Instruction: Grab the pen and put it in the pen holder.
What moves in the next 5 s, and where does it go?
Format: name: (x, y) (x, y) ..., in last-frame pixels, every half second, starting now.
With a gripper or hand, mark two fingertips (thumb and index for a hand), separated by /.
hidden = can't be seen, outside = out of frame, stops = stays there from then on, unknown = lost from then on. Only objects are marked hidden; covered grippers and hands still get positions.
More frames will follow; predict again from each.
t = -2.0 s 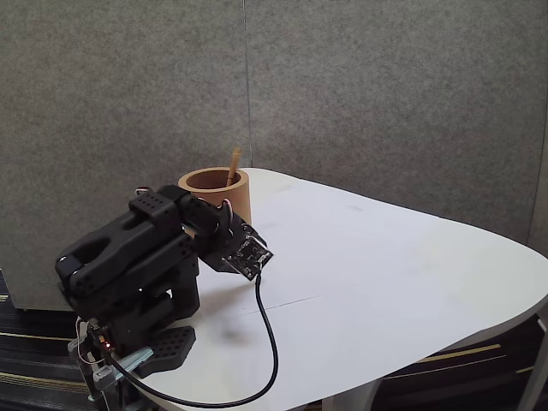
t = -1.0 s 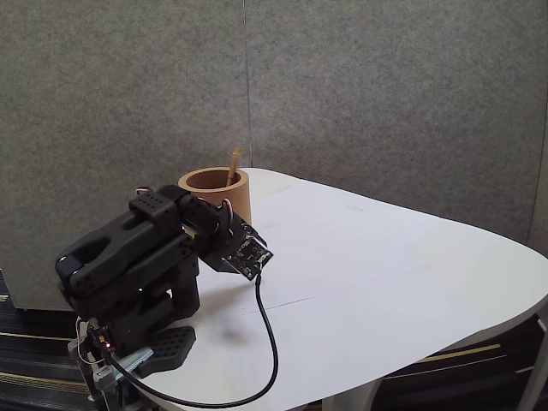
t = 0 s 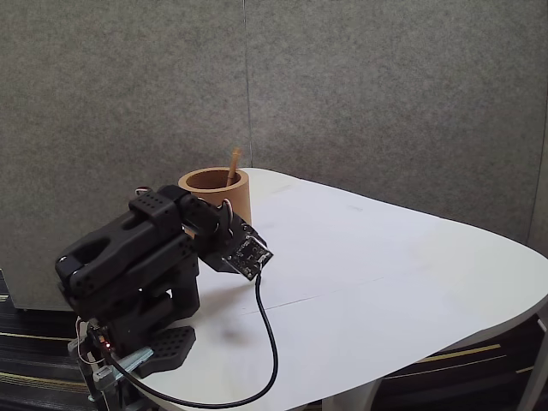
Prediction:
tan wooden pen: (227, 193) (227, 193) (227, 193) (227, 193) (227, 193) (224, 186) (340, 199) (337, 289) stops
human hand: outside outside outside outside (188, 86)/(199, 80) (220, 149)/(230, 144) (360, 204)/(371, 210) (348, 312)/(355, 318) (284, 128)/(298, 104) outside outside

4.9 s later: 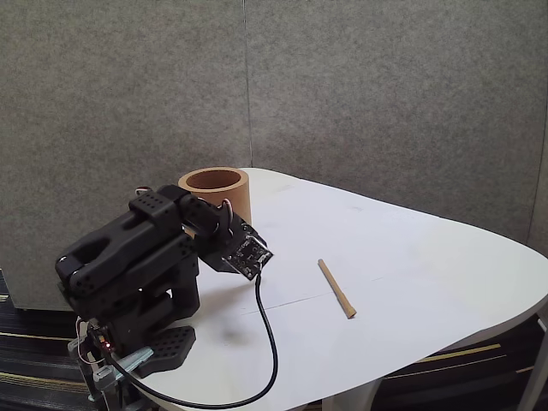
black robot gripper: (259, 265)/(266, 258) (259, 265)/(266, 258) (259, 265)/(266, 258) (259, 265)/(266, 258) (259, 265)/(266, 258) (259, 265)/(266, 258) (259, 261)/(268, 252) (262, 240)/(276, 220) (270, 193)/(283, 170) (314, 225)/(335, 210) (323, 262)/(347, 253)

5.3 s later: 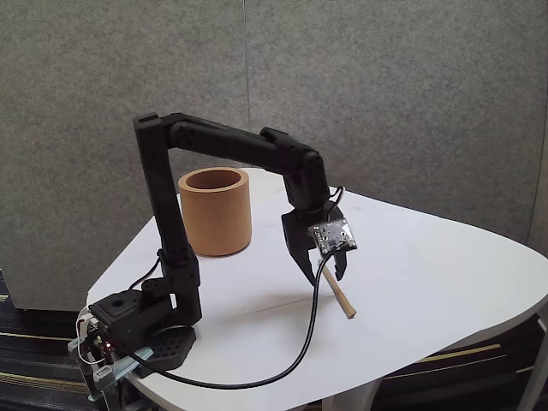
tan wooden pen: (337, 289) (337, 289) (337, 289) (337, 289) (333, 290) (327, 292) (324, 278) (322, 220) (265, 160) (235, 178) (232, 165)
black robot gripper: (315, 287)/(339, 280) (312, 294)/(344, 288) (312, 299)/(350, 293) (320, 298)/(349, 293) (325, 297)/(342, 294) (324, 298)/(333, 295) (321, 283)/(330, 280) (320, 228)/(329, 225) (270, 166)/(275, 159) (241, 184)/(246, 175) (237, 168)/(240, 161)

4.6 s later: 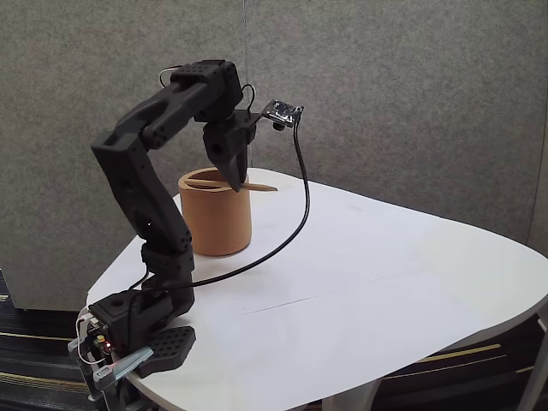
tan wooden pen: (231, 185) (233, 160) (234, 136) (235, 111) (231, 128) (223, 143) (212, 156) (204, 169) (202, 181) (200, 182) (204, 193)
black robot gripper: (237, 191)/(242, 182) (237, 162)/(239, 156) (238, 133)/(235, 129) (238, 104)/(232, 103) (237, 119)/(231, 117) (229, 135)/(222, 133) (218, 150)/(210, 148) (211, 162)/(202, 160) (210, 172)/(200, 170) (209, 174)/(195, 171) (208, 172)/(183, 166)

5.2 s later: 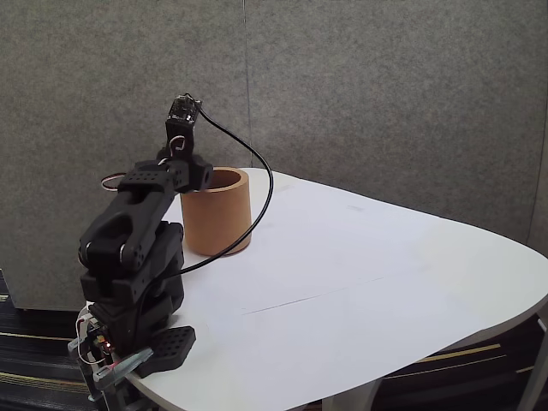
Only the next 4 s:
tan wooden pen: (205, 199) (208, 201) (218, 203) stops
black robot gripper: (208, 171)/(177, 164) (214, 171)/(181, 164) (276, 158)/(258, 144) (283, 198)/(275, 185) (270, 252)/(274, 242) (258, 269)/(265, 259) stops

